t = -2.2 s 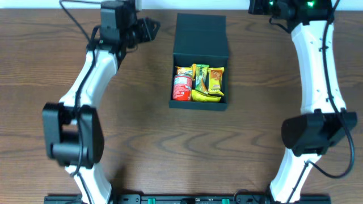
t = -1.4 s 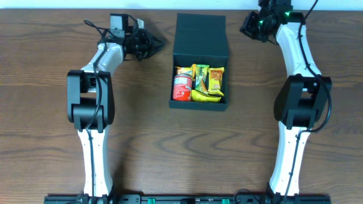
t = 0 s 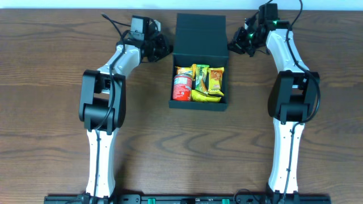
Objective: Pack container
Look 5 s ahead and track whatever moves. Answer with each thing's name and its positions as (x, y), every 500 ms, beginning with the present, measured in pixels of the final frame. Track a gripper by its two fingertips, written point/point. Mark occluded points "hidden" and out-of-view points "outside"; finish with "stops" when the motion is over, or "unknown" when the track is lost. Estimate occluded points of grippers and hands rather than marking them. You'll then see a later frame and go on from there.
dark green hinged box: (200, 62) (201, 58) (203, 51) (205, 52) (204, 76) (203, 82) stops
left gripper: (173, 49)/(173, 50) (177, 42)/(177, 44) (183, 36)/(183, 38) (187, 34)/(187, 36) (188, 37)/(188, 38) (177, 39)/(177, 41) (162, 41)/(162, 43) (119, 31)/(120, 33) (64, 88)/(66, 89) (72, 131)/(75, 131) (115, 118)/(121, 120)
right gripper: (228, 47)/(228, 45) (227, 42)/(227, 40) (226, 34)/(226, 32) (227, 29)/(227, 27) (231, 29)/(231, 28) (246, 32)/(246, 30) (262, 35)/(262, 33) (303, 16)/(304, 14) (334, 44)/(337, 44) (320, 85)/(325, 85) (284, 88)/(291, 88)

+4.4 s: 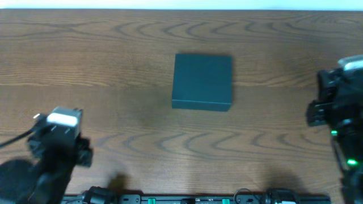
left gripper: (64, 133)/(66, 134) (106, 121)/(112, 122) (143, 116)/(151, 121) (156, 120)/(170, 130) (148, 120)/(172, 134) (145, 125)/(167, 141) (141, 128)/(164, 143) (136, 126)/(161, 141) (118, 122)/(147, 131) (96, 117)/(128, 120) (83, 114)/(117, 113)
right gripper: (328, 85)/(332, 84) (291, 87)/(298, 87) (262, 93)/(272, 96) (251, 105)/(266, 108) (246, 116)/(266, 115) (238, 124)/(264, 115) (233, 129)/(263, 115) stops

